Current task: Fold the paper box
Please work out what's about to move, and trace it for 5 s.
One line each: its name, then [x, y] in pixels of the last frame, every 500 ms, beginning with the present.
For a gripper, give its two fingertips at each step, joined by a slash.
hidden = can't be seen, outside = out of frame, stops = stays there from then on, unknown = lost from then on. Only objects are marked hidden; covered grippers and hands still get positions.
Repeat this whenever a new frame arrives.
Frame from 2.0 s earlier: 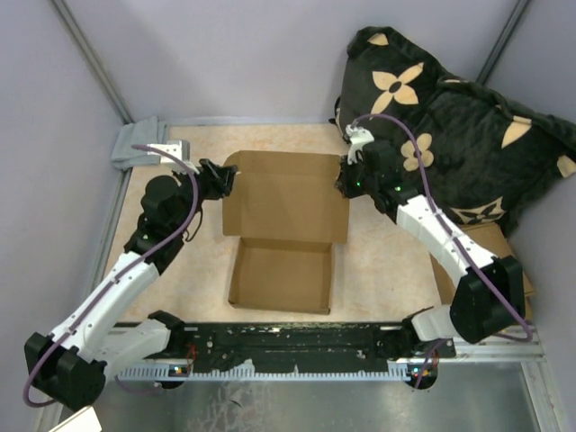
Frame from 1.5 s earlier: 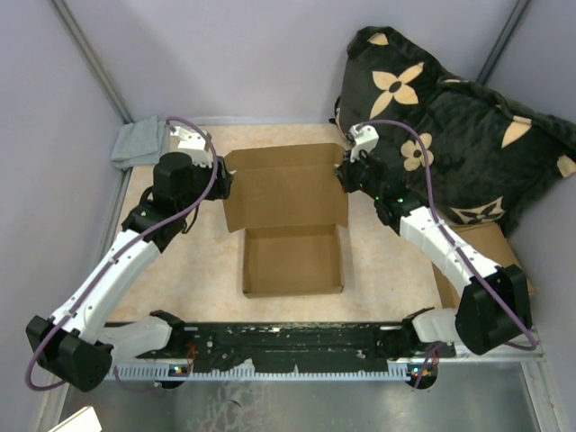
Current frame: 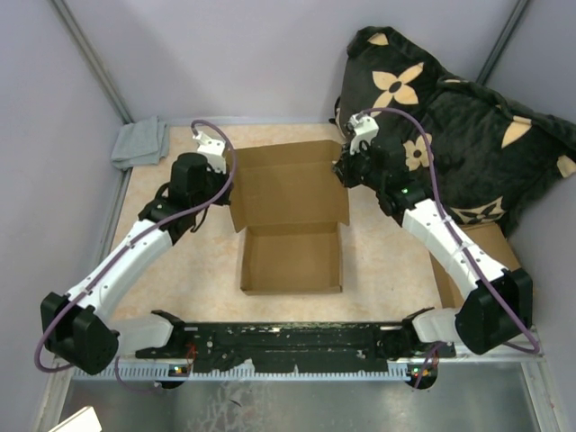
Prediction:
brown cardboard box: [290, 216] [276, 211] [278, 214] [278, 214] [278, 214] [279, 210] [285, 206] [285, 218] [286, 231] stops
robot's left gripper: [232, 185]/[232, 185] [226, 178]/[226, 178] [226, 183]/[226, 183] [226, 183]/[226, 183] [229, 182]/[229, 182] [232, 177]/[232, 177] [236, 174]/[236, 174] [237, 192]/[237, 192] [236, 211]/[236, 211] [239, 219]/[239, 219] [242, 212]/[242, 212]
robot's right gripper: [334, 166]/[334, 166] [337, 185]/[341, 184] [332, 191]/[346, 186] [337, 182]/[354, 177] [331, 190]/[333, 189] [328, 188]/[329, 187] [334, 184]/[335, 184] [332, 198]/[333, 198] [332, 213]/[333, 212] stops

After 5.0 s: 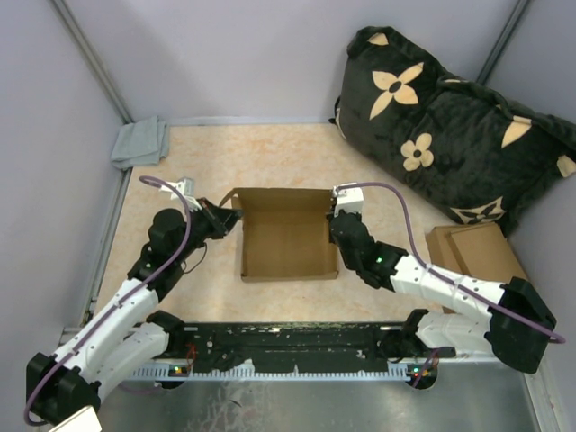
brown cardboard box: [287, 233] [282, 229] [276, 221] [284, 233] [284, 248] [284, 248] [284, 253] [283, 254] [282, 251] [285, 234] [284, 226]
robot's left gripper: [242, 211]/[242, 211] [239, 204]/[239, 204] [233, 195]/[233, 195] [234, 213]/[234, 213] [220, 237]/[230, 235] [195, 244]/[205, 240] [209, 227]/[221, 223] [227, 257]/[238, 254] [236, 251]/[246, 248] [239, 231]/[251, 228] [216, 195]/[242, 186]
robot's right gripper: [334, 216]/[335, 215] [332, 215]/[334, 215] [331, 206]/[333, 206] [330, 210]/[331, 209] [328, 254]/[345, 250] [357, 258]/[373, 259] [337, 226]/[366, 225] [315, 252]/[339, 248] [308, 245]/[329, 242] [305, 224]/[328, 222] [319, 177]/[350, 180]

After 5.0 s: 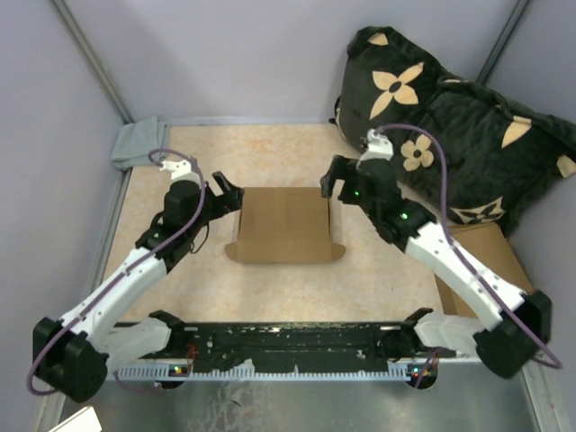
robot's left gripper: [217, 199]/[242, 191] [226, 242]/[246, 238] [229, 244]/[248, 240] [232, 248]/[250, 245] [237, 252]/[253, 250] [237, 251]/[252, 249] [240, 253]/[254, 252] [242, 255]/[256, 253] [245, 256]/[258, 254] stops
robot's right gripper: [322, 181]/[352, 184] [319, 250]/[348, 250] [316, 249]/[343, 249] [309, 253]/[335, 252] [308, 254]/[330, 252] [308, 254]/[330, 252] [310, 254]/[332, 252] [311, 254]/[333, 252] stops

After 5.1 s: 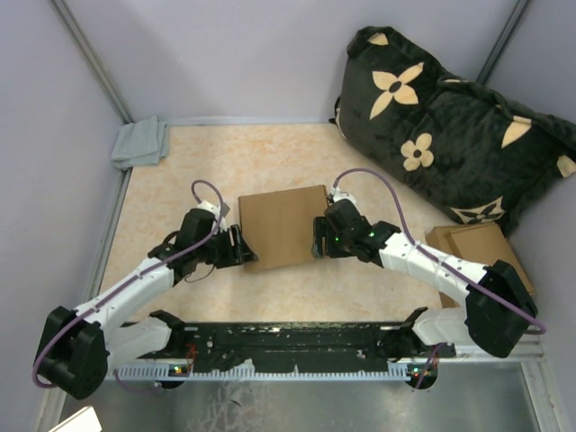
brown cardboard box: [284, 229] [283, 229] [282, 229] [282, 229] [281, 229] [280, 229] [280, 229] [280, 229] [278, 227] [285, 222] [292, 217]
robot's left gripper: [244, 261]/[257, 258] [241, 261]/[255, 259] [242, 264]/[255, 262] [242, 267]/[255, 264] [242, 267]/[254, 264] [242, 268]/[254, 265] [241, 268]/[253, 265] [241, 266]/[253, 264] [237, 257]/[246, 256] [243, 232]/[251, 231] [259, 215]/[265, 213]
robot's right gripper: [313, 250]/[334, 249] [313, 250]/[335, 249] [315, 254]/[336, 253] [316, 257]/[334, 255] [318, 256]/[333, 255] [319, 256]/[334, 254] [321, 256]/[334, 255] [321, 257]/[332, 255] [323, 259]/[336, 257] [305, 257]/[305, 257] [269, 264]/[269, 264]

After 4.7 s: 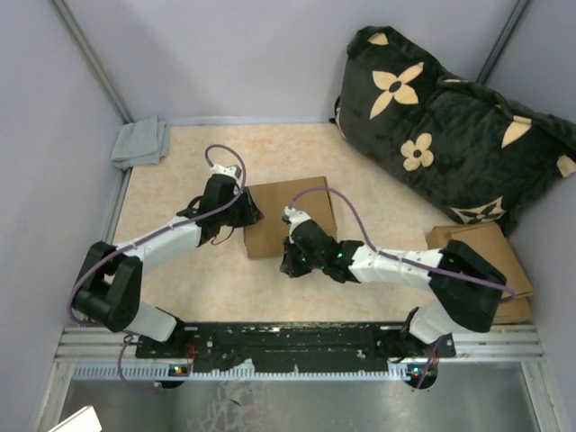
brown cardboard box: [291, 219] [293, 215] [296, 217] [295, 220] [295, 222] [301, 222] [302, 223] [294, 225] [288, 227] stops
robot's left gripper: [255, 217]/[261, 216] [261, 215]/[266, 214] [264, 217]/[266, 216] [260, 225]/[266, 224] [282, 205]/[288, 204] [302, 215]/[306, 215] [305, 218]/[307, 218] [285, 219]/[299, 220] [226, 202]/[256, 202] [203, 231]/[234, 233] [221, 251]/[249, 248]
robot's right gripper: [282, 267]/[282, 267] [265, 257]/[265, 257] [256, 239]/[256, 239] [274, 242]/[274, 242] [334, 263]/[334, 263] [338, 256]/[338, 256] [338, 244]/[338, 244] [328, 238]/[329, 238] [315, 218]/[345, 216] [320, 216]/[349, 213] [323, 218]/[352, 219]

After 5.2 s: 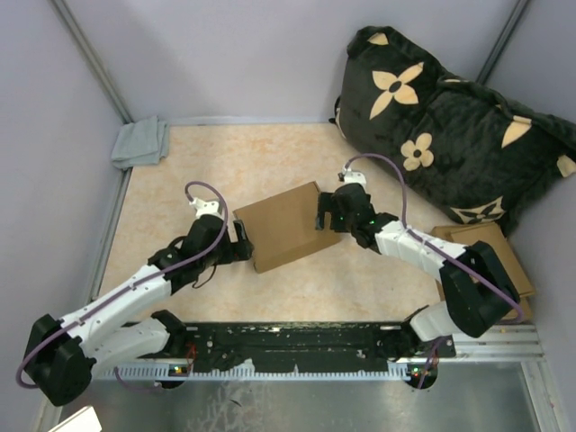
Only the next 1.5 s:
robot's left gripper: [224, 250]/[251, 246] [238, 243]/[264, 238] [244, 229]/[271, 225] [234, 213]/[263, 210]
robot's right gripper: [317, 219]/[346, 219] [309, 229]/[335, 227] [312, 240]/[338, 238] [322, 237]/[350, 236]

